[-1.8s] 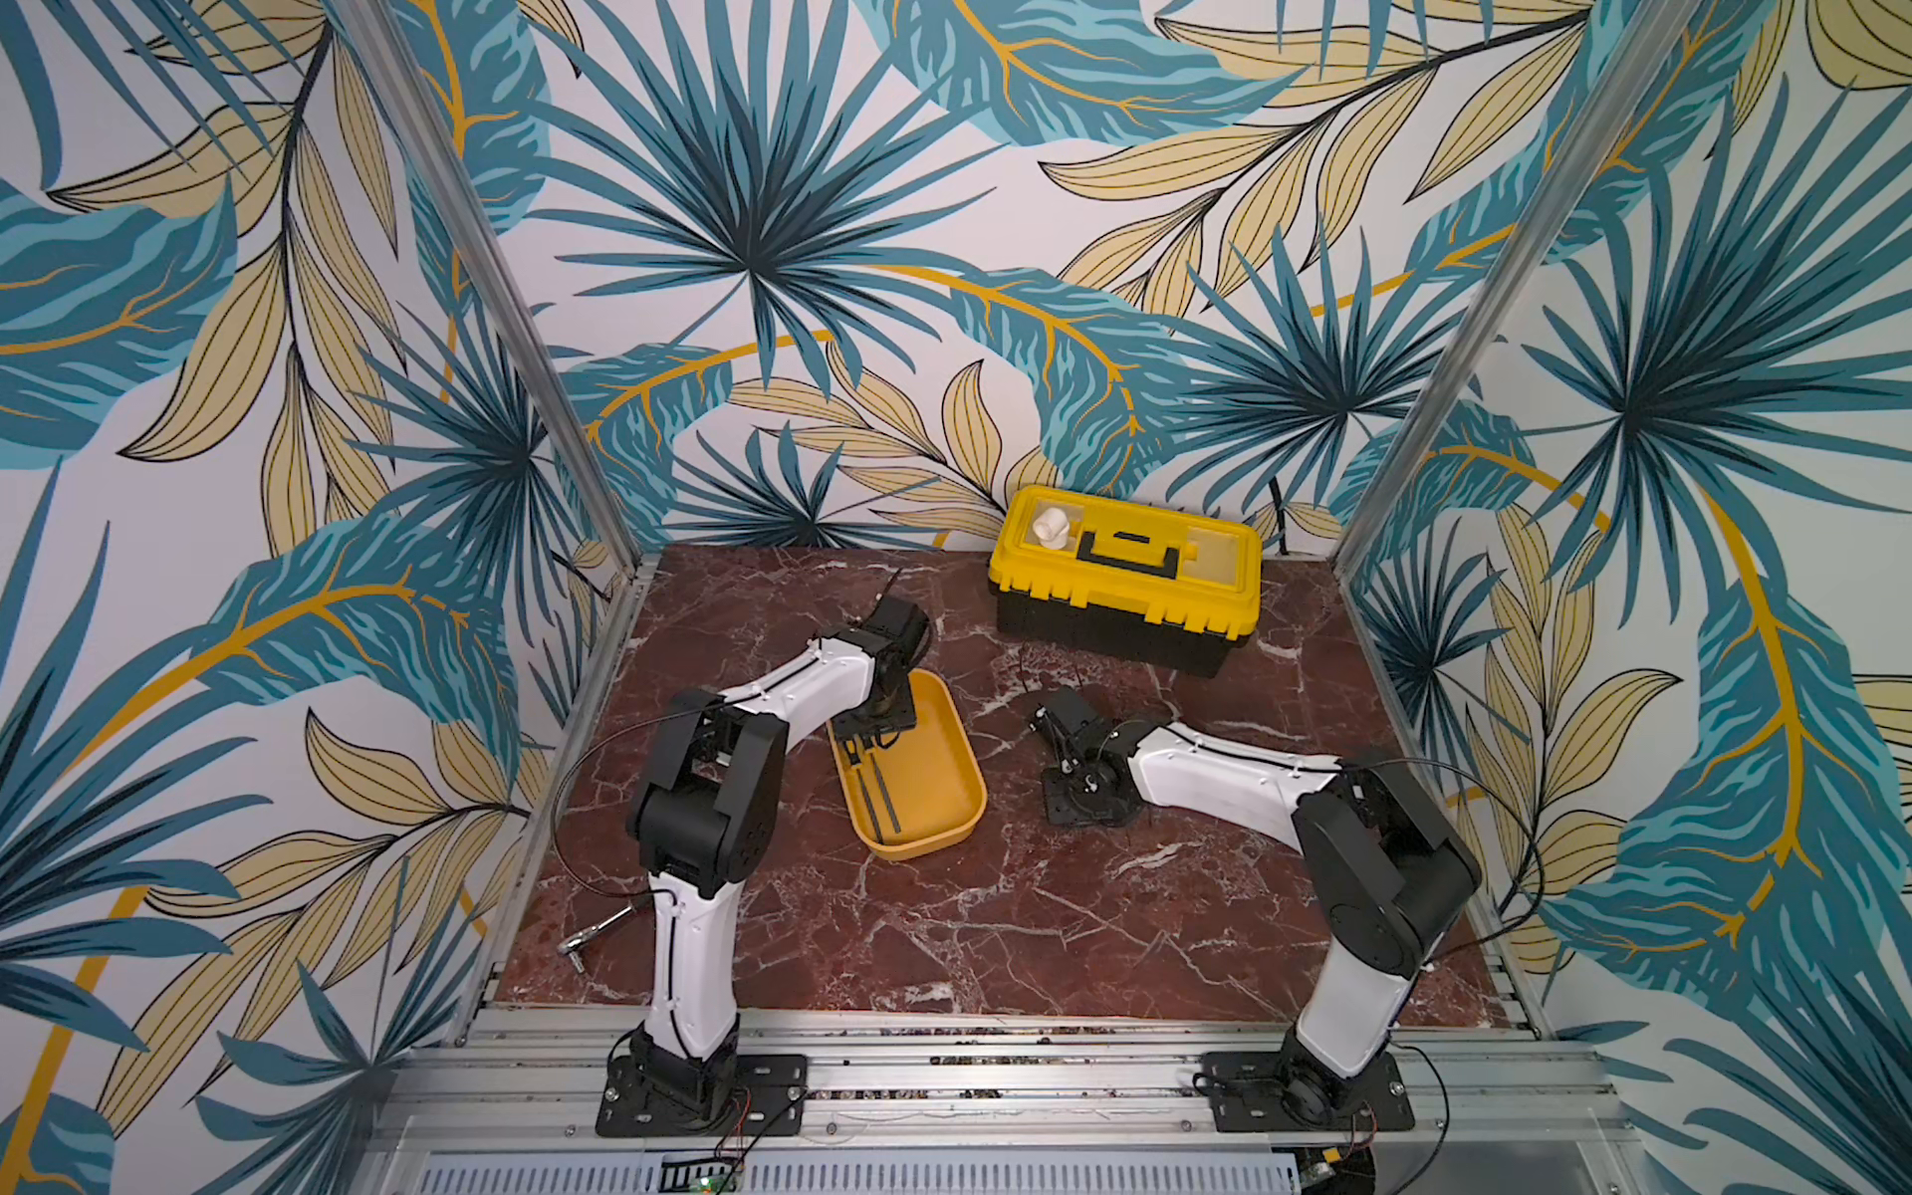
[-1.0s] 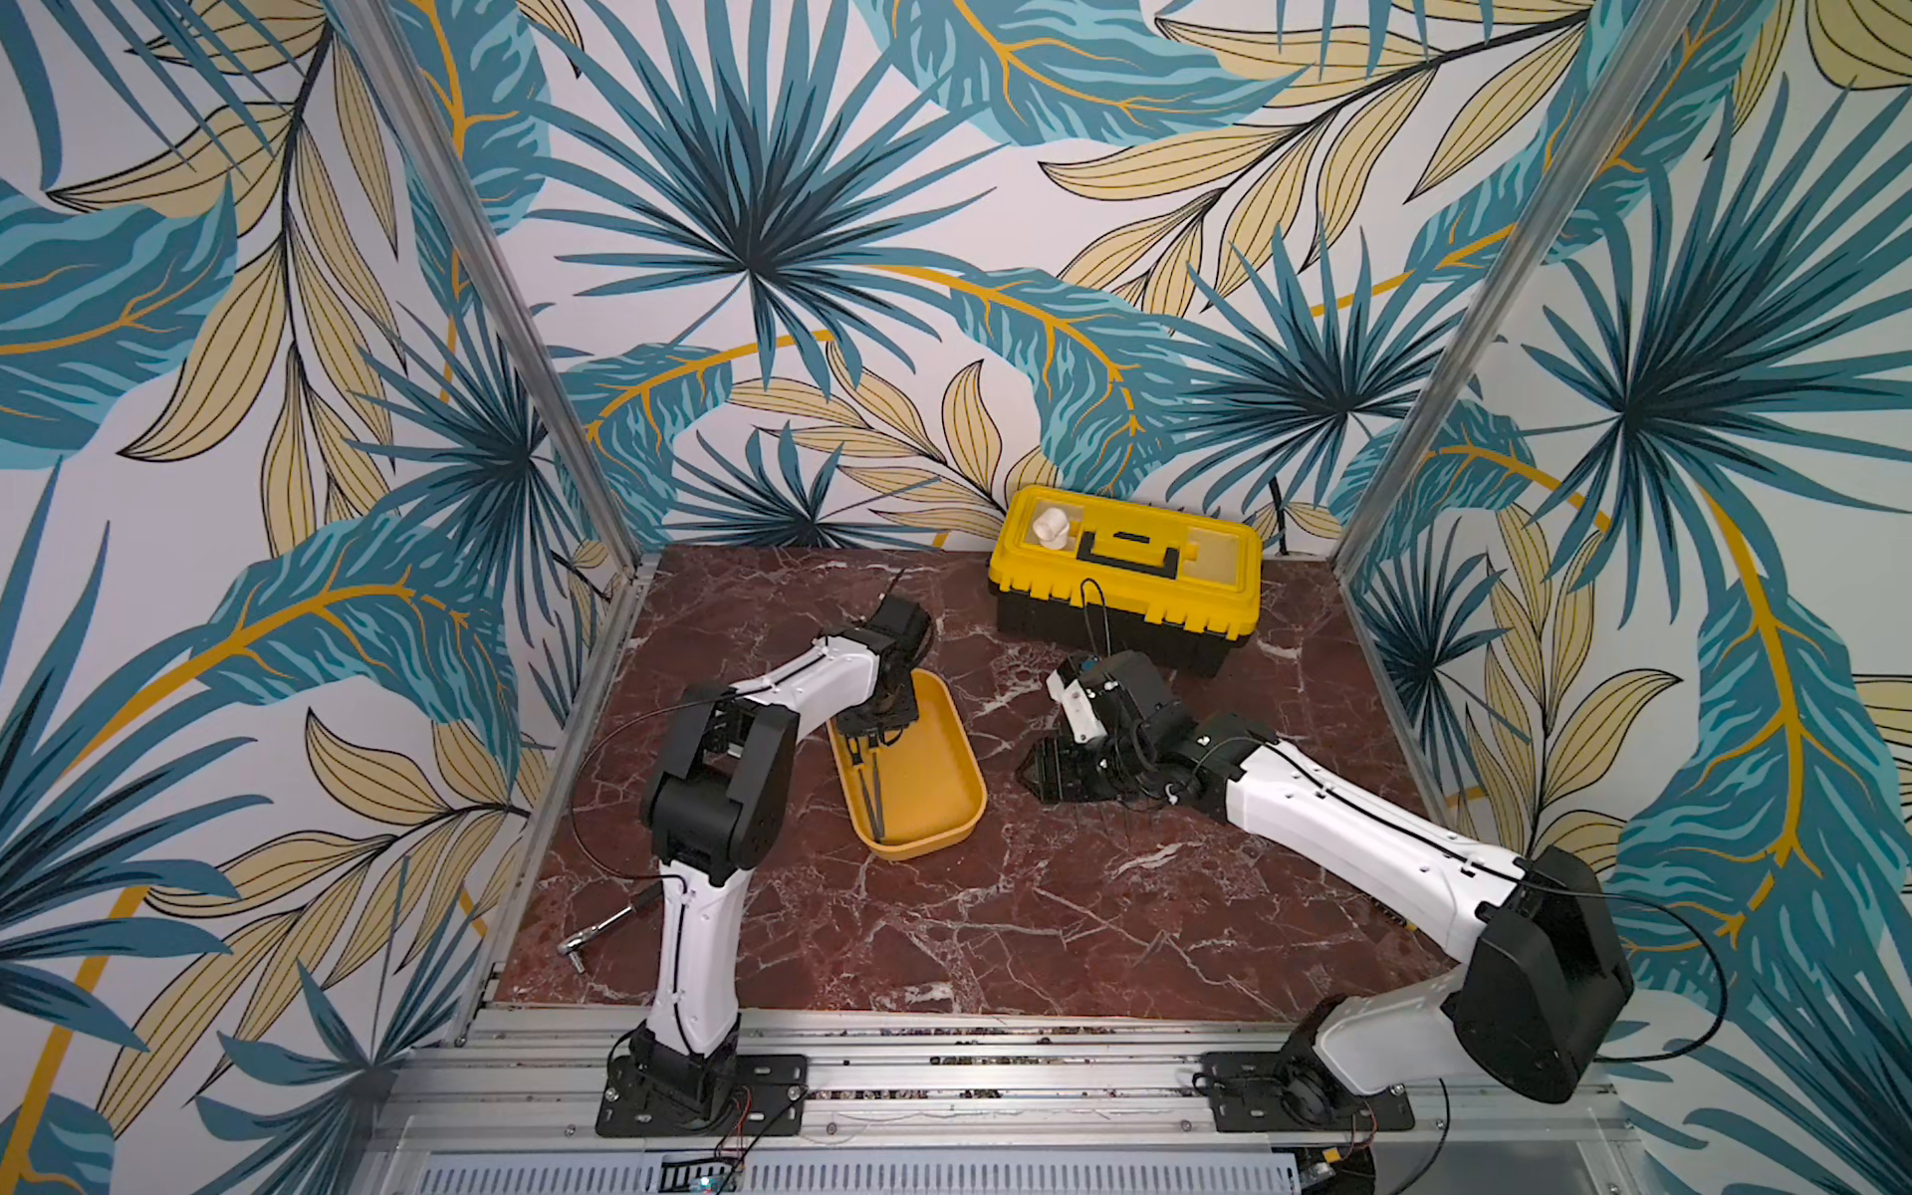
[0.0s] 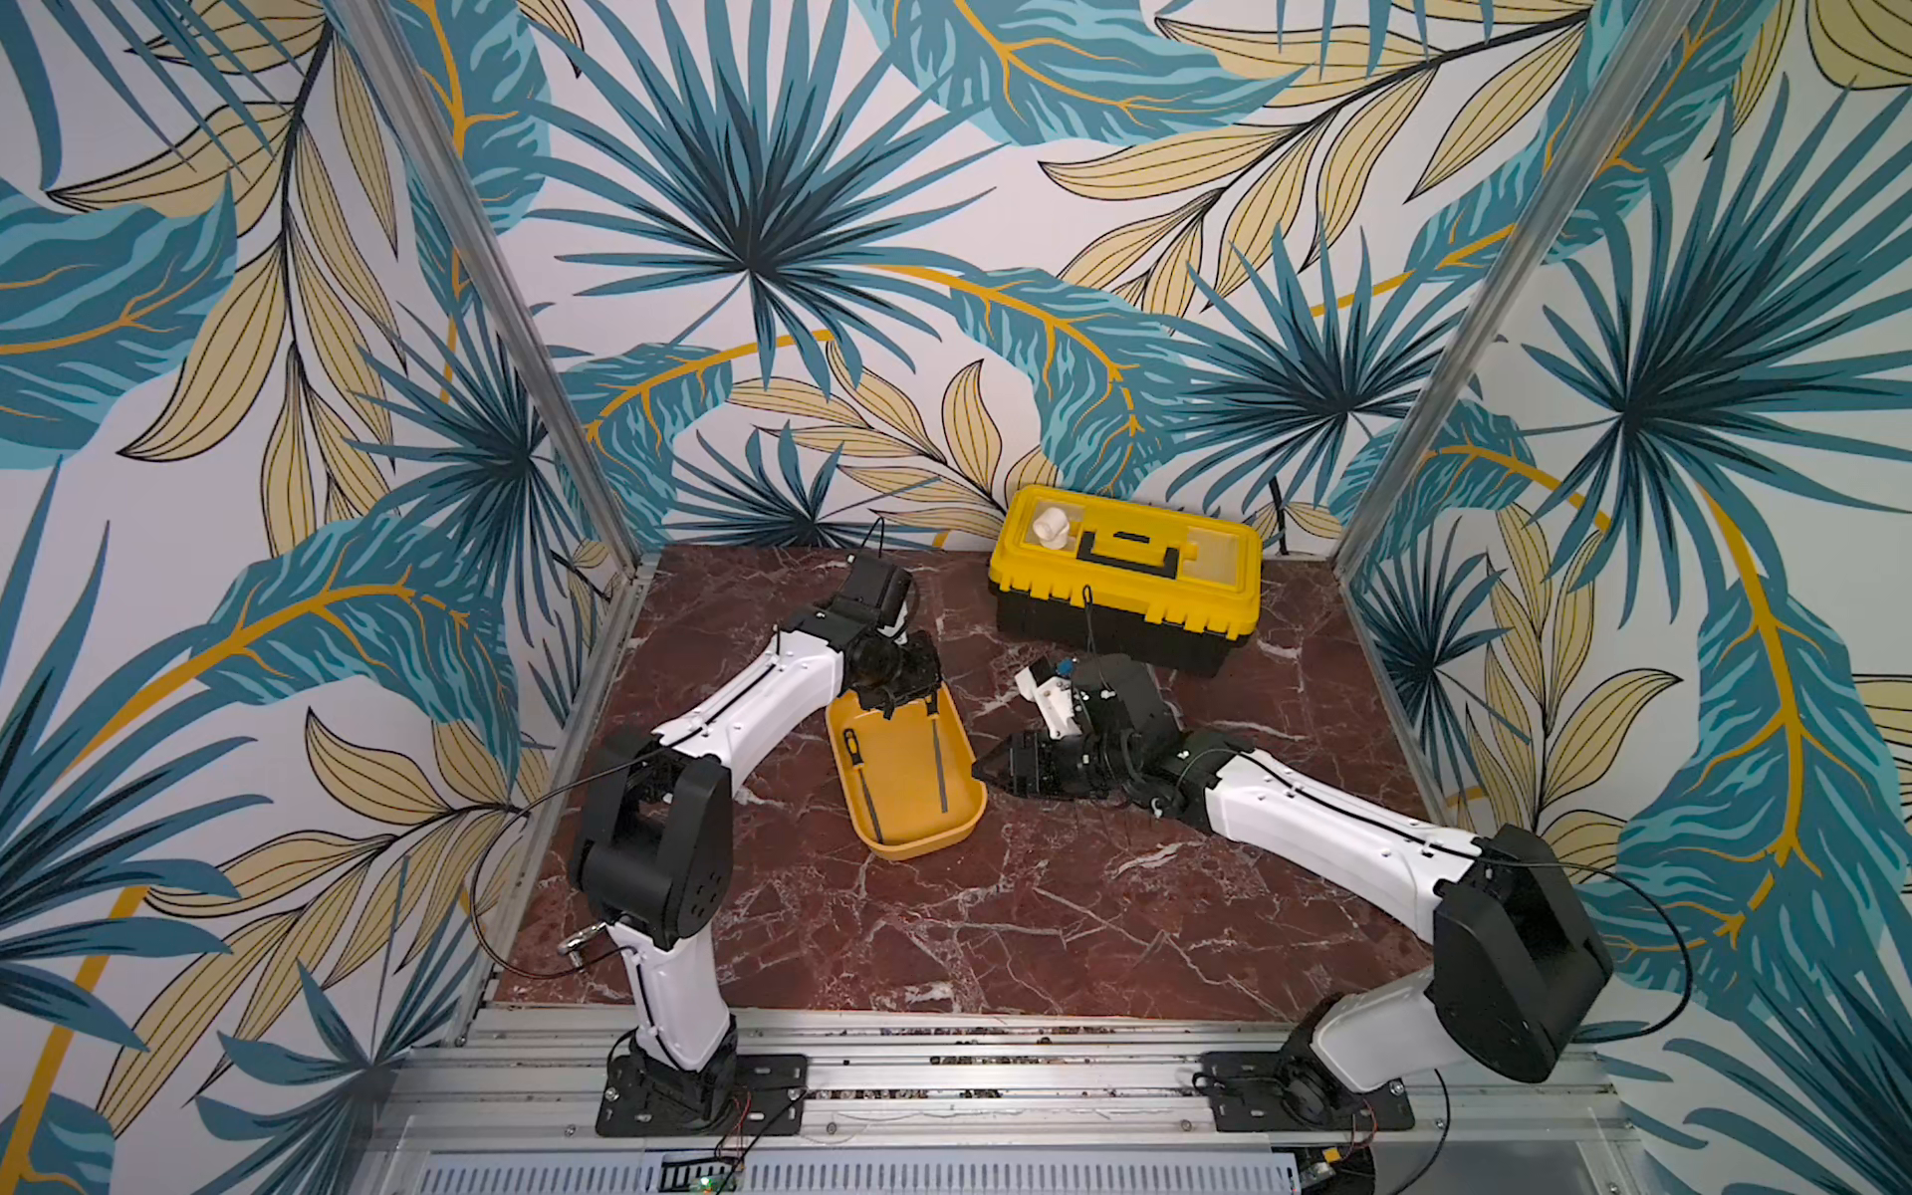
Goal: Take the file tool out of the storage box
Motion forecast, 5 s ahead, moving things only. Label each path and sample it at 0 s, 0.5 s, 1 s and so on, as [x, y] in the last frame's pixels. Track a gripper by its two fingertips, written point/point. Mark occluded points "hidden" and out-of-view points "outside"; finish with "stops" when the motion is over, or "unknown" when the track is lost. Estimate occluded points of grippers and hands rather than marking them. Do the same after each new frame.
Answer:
file with black and yellow handle: [935, 750] [953, 747] [959, 747] [963, 747] [993, 745] [1053, 749] hidden hidden hidden hidden hidden
left gripper: [926, 690]/[938, 693] [944, 681]/[950, 690] [948, 679]/[954, 688] [950, 674]/[956, 689] [940, 668]/[946, 691] [917, 673]/[924, 698] [906, 683]/[915, 707] [905, 692]/[917, 713] [901, 700]/[915, 718] [895, 710]/[912, 724] [884, 726]/[908, 735]
right gripper: [974, 780]/[977, 756] [962, 783]/[965, 765] [964, 783]/[967, 771] [966, 784]/[968, 775] [997, 793]/[997, 782] [1047, 803]/[1047, 791] [1046, 806]/[1046, 794] [1043, 814]/[1043, 802] stops

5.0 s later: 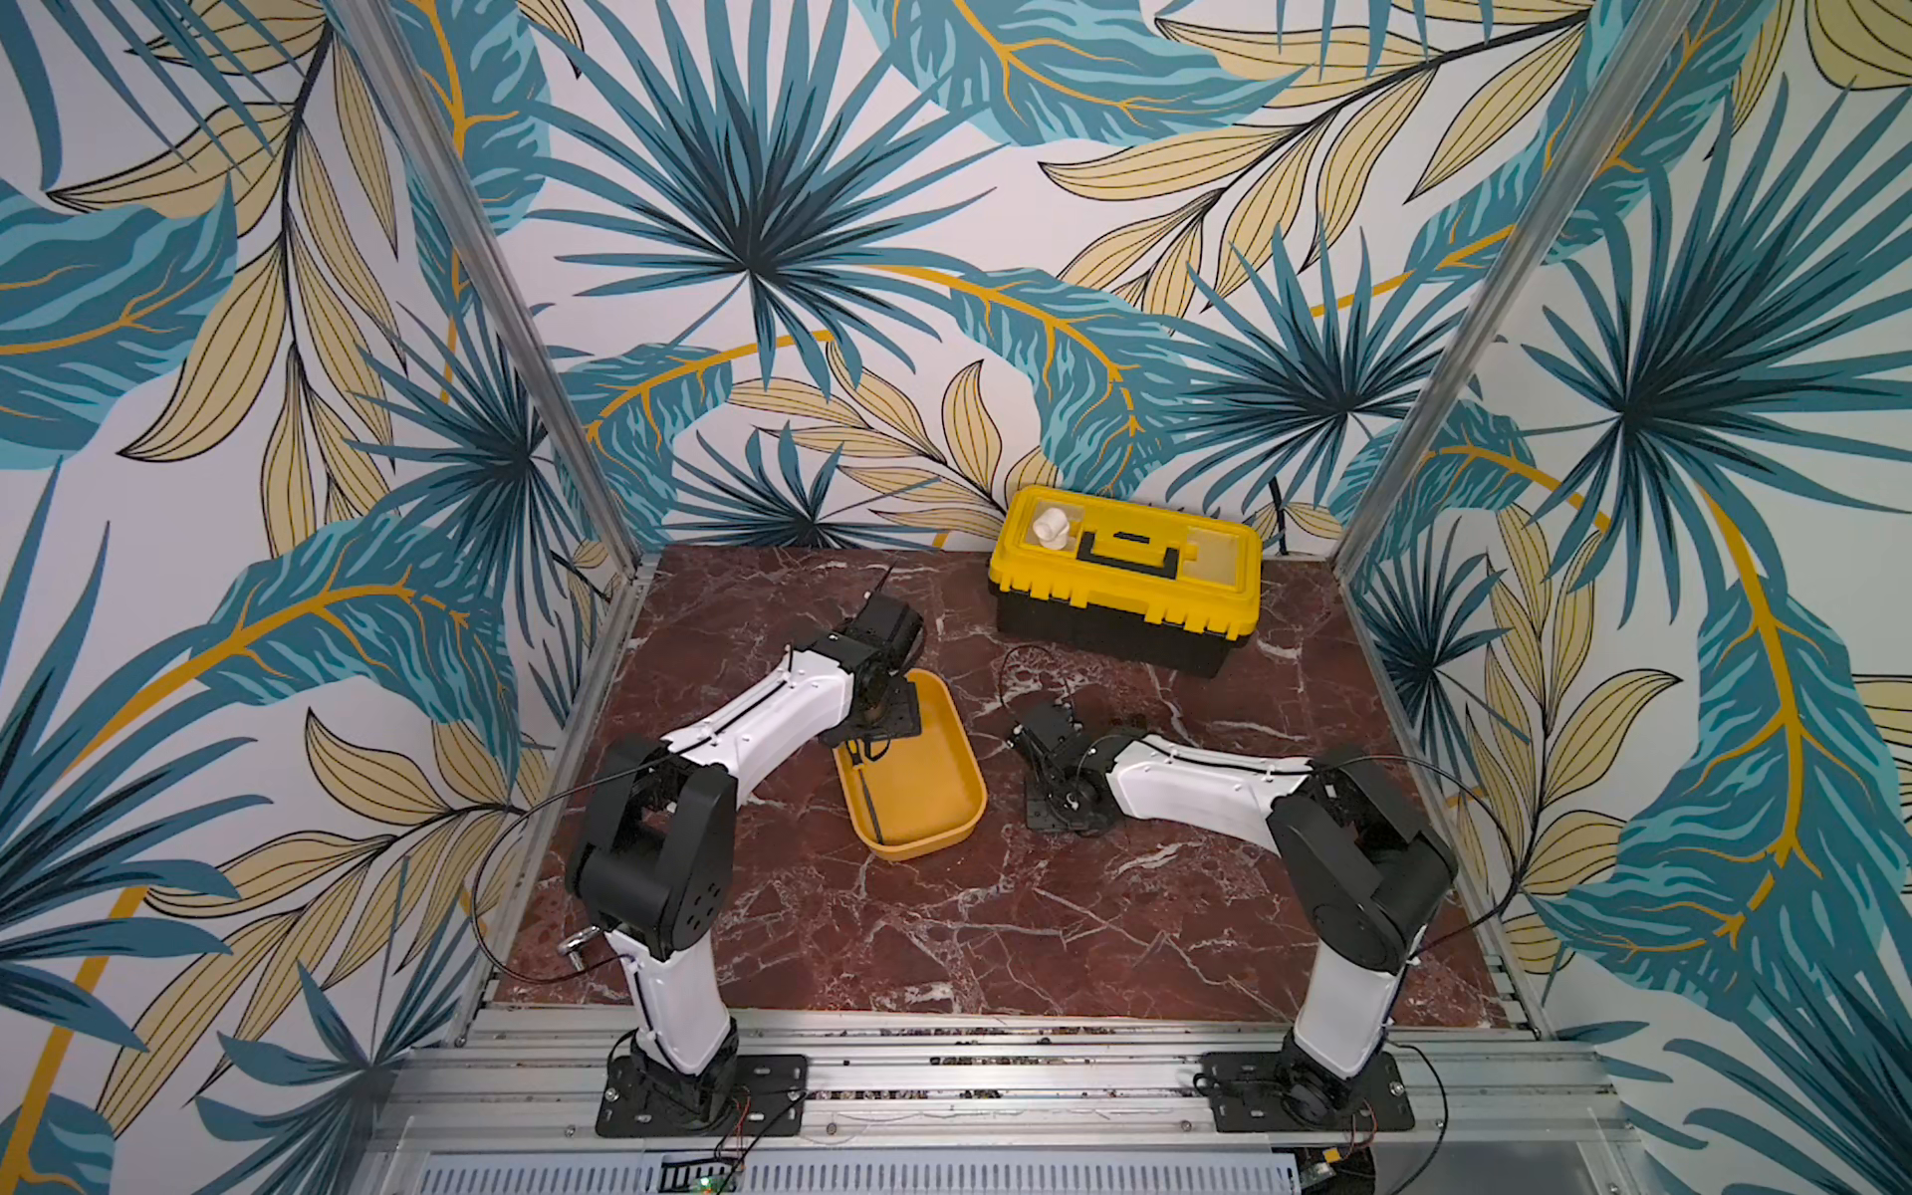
file with black and yellow handle: [863, 783] [860, 783] [857, 783] [854, 786] [866, 783] [878, 783] [887, 780] [899, 783] [920, 777] [950, 779] [958, 780]
left gripper: [884, 726]/[908, 735] [851, 747]/[878, 750] [836, 750]/[860, 756] [840, 750]/[851, 753] [857, 741]/[869, 744] [881, 735]/[893, 738] [893, 735]/[905, 738] [896, 738]/[908, 741] [917, 723]/[929, 726] [942, 713]/[949, 721] [949, 711]/[955, 720]
right gripper: [1034, 825]/[1034, 807] [1019, 819]/[1019, 795] [1010, 819]/[1010, 786] [1013, 816]/[1013, 780] [1022, 822]/[1022, 786] [1022, 825]/[1022, 786] [1022, 825]/[1022, 786] [1016, 825]/[1016, 786] [986, 807]/[986, 771] [958, 794]/[961, 771] [955, 798]/[958, 781]

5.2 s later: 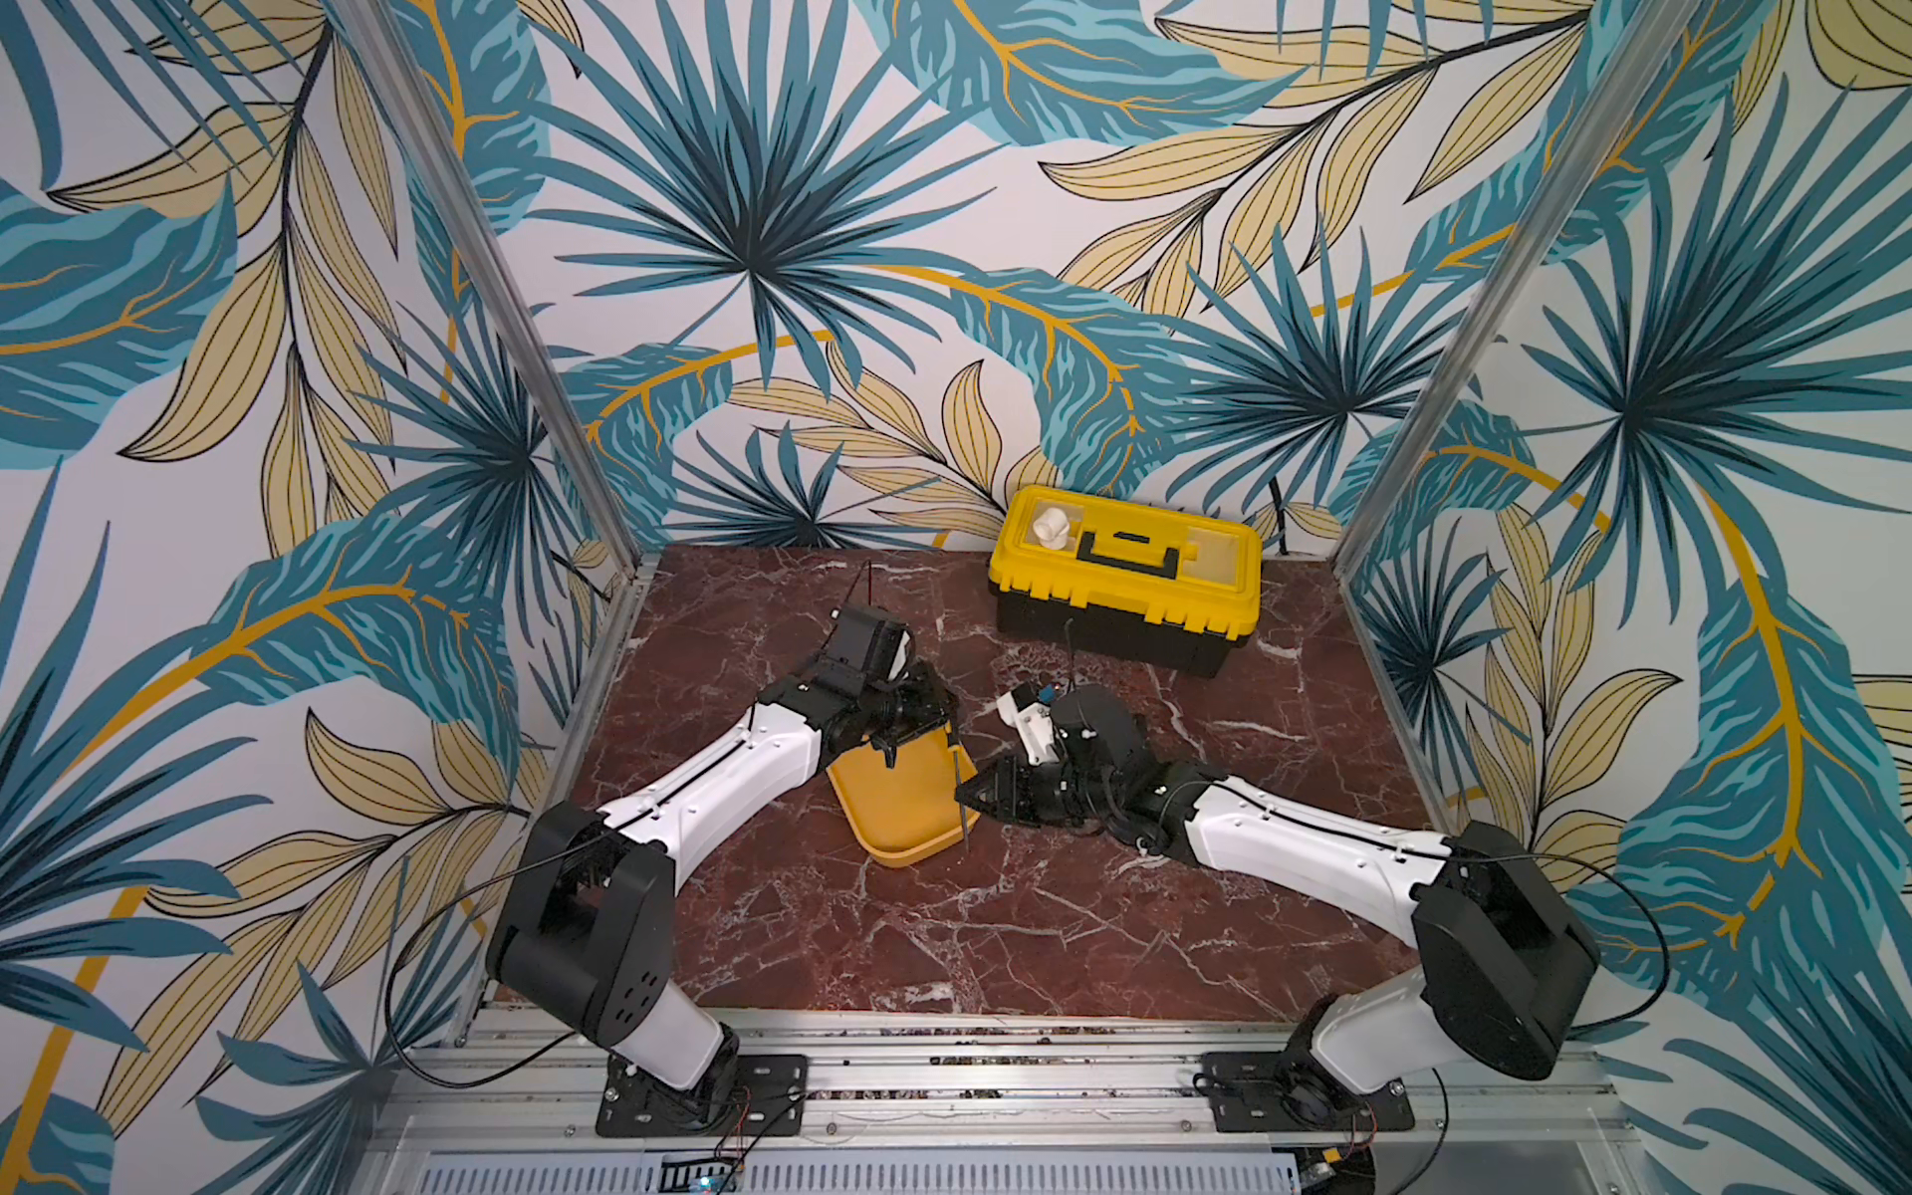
file with black and yellow handle: [959, 780] [959, 780] [965, 776] [998, 768] [1034, 768] [1028, 768] hidden hidden hidden hidden [1028, 765]
left gripper: [950, 711]/[956, 720] [950, 707]/[954, 722] [952, 681]/[958, 711] [940, 668]/[951, 702] [923, 675]/[932, 717] [911, 695]/[917, 740] [911, 704]/[917, 749] stops
right gripper: [956, 801]/[959, 786] [956, 803]/[959, 792] [963, 804]/[965, 795] [995, 804]/[995, 795] [1025, 804]/[1025, 795] [1017, 803]/[1017, 794] [1009, 801]/[1009, 791] [1003, 801]/[1003, 789] [1001, 804]/[1001, 788] [1007, 798]/[1007, 780] [1039, 774]/[1039, 756]

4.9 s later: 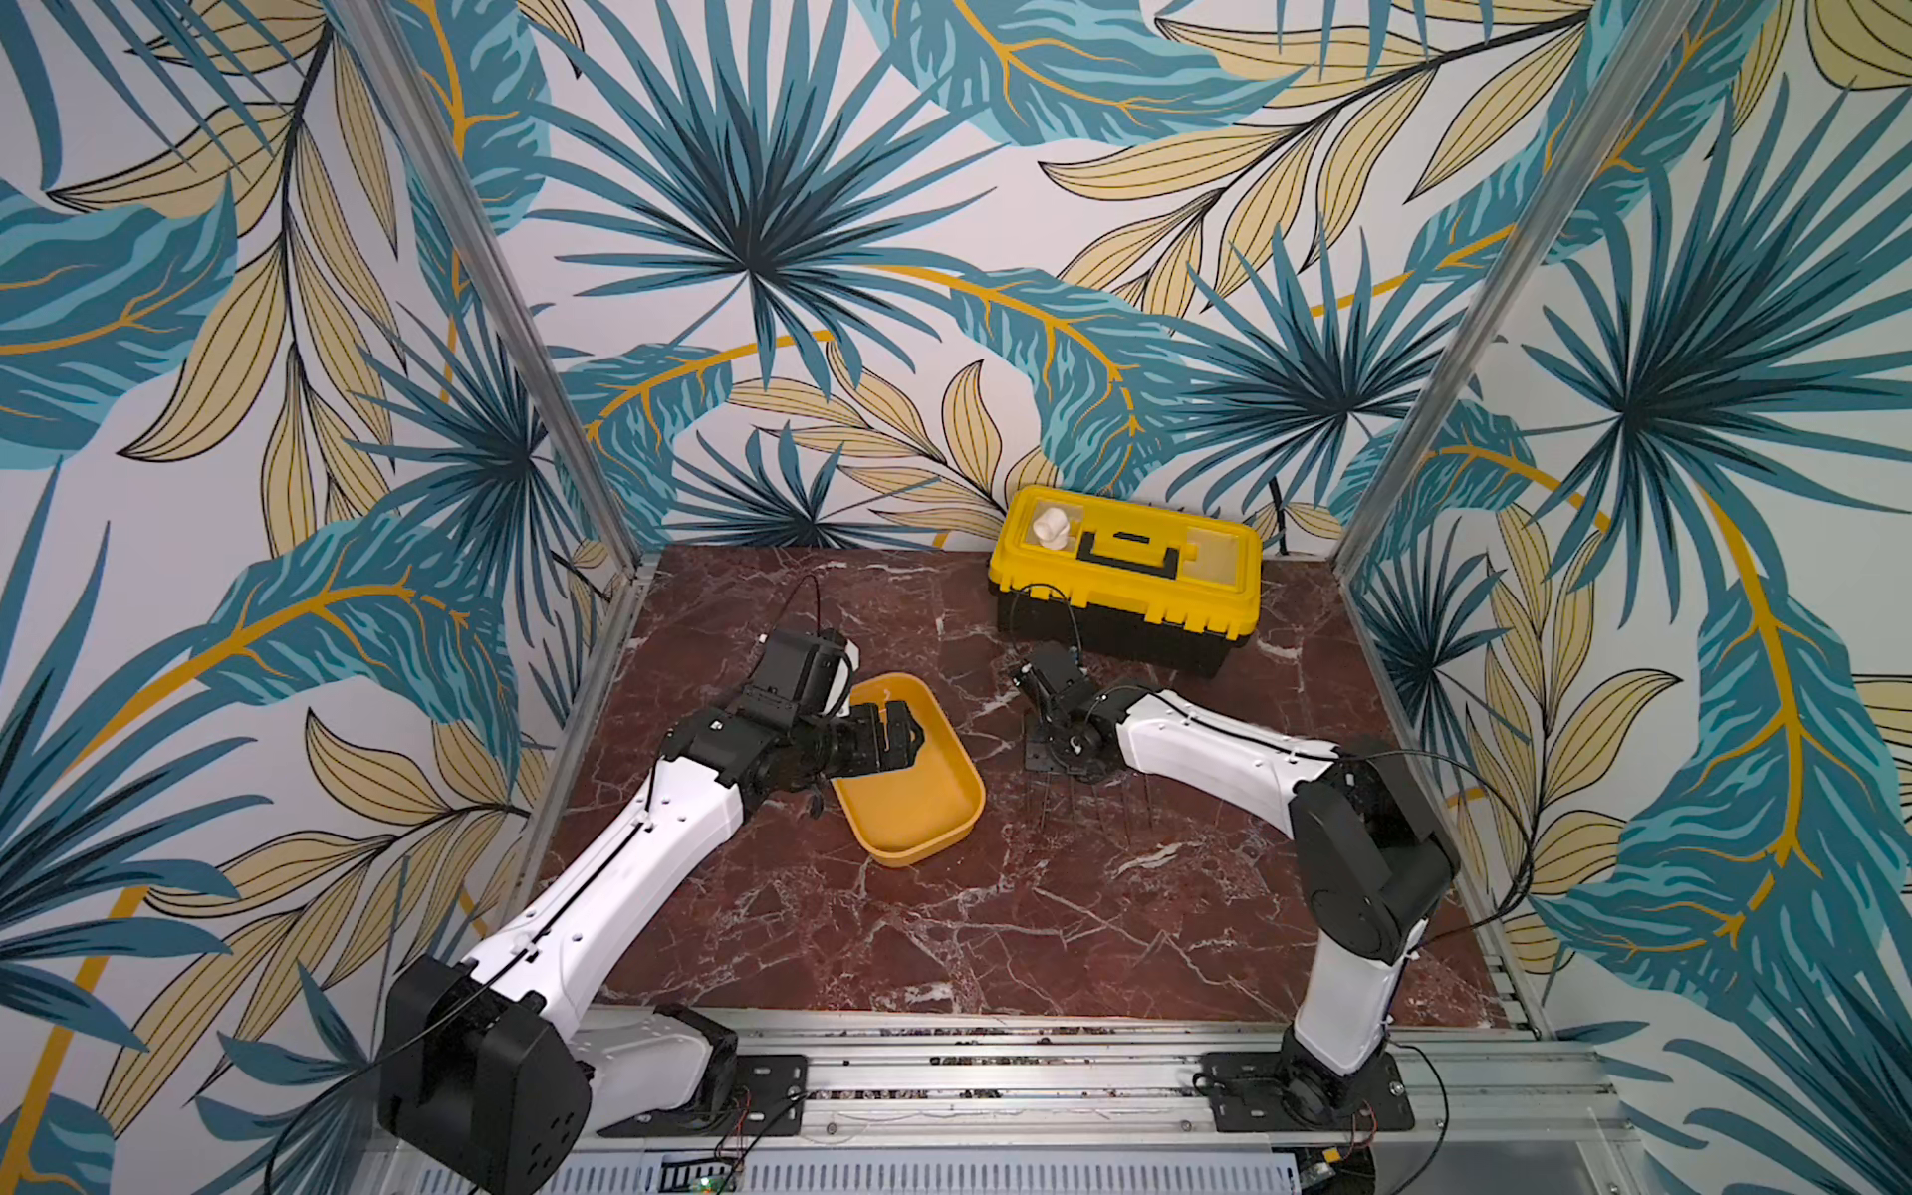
right gripper: [1031, 774]/[1031, 756] [1058, 776]/[1058, 758] [1064, 782]/[1064, 764] [1065, 785]/[1065, 768] [1067, 782]/[1067, 767] [1071, 778]/[1071, 763] [1066, 780]/[1066, 765] [1042, 782]/[1042, 765] [1027, 785]/[1027, 767] stops

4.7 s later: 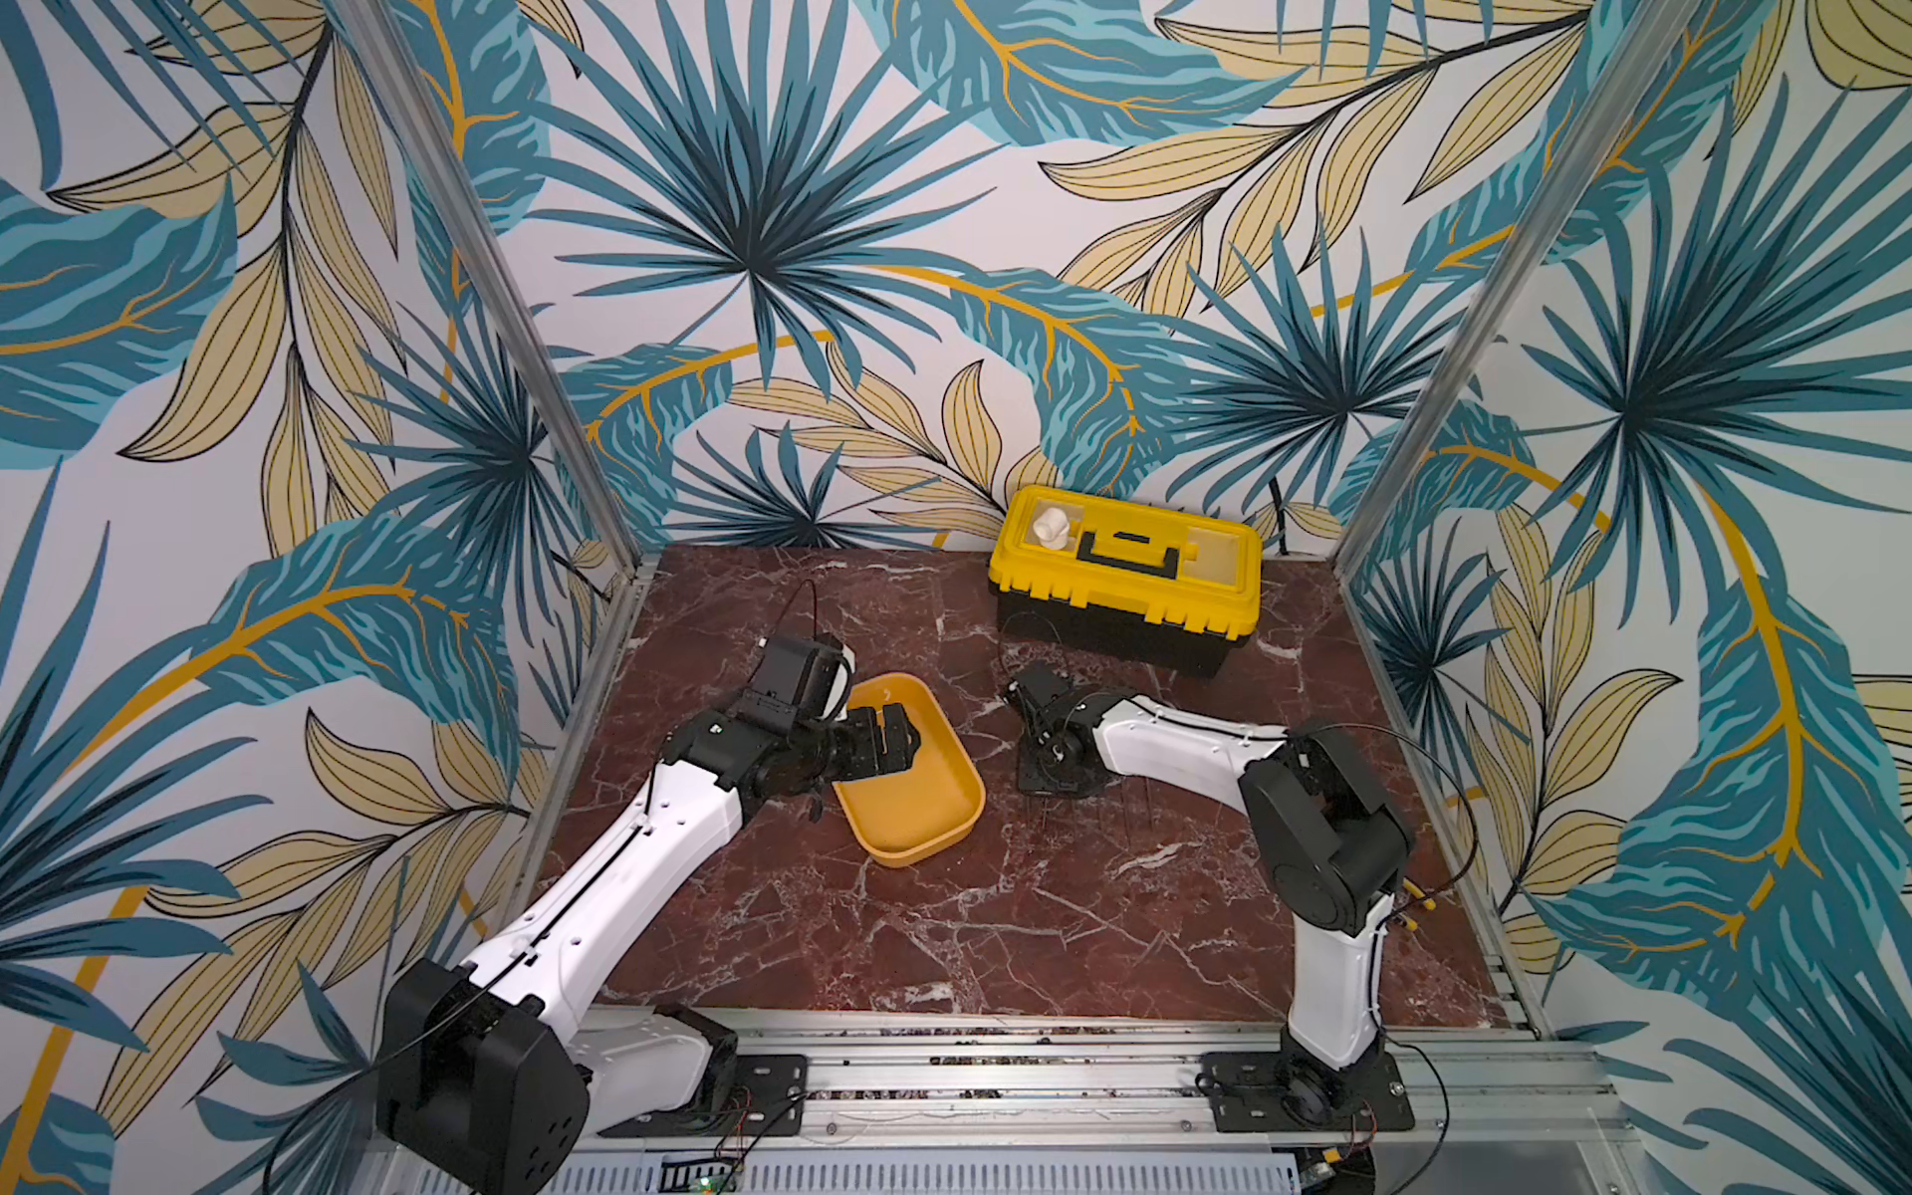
left gripper: [905, 714]/[911, 762] [903, 714]/[910, 762] [902, 714]/[908, 762] [902, 714]/[908, 762] [902, 714]/[908, 762] [901, 714]/[907, 763] [894, 714]/[900, 765] [866, 698]/[872, 745] [833, 687]/[838, 730] [803, 696]/[807, 738] [771, 693]/[777, 732]
right gripper: [1022, 789]/[1022, 771] [1022, 790]/[1022, 772] [1022, 792]/[1022, 774] [1022, 792]/[1022, 774] [1023, 792]/[1023, 774] [1033, 785]/[1033, 763] [1079, 763]/[1079, 725] [1164, 763]/[1168, 717] [1204, 767]/[1213, 726] [1197, 766]/[1204, 729] [1186, 759]/[1192, 723]

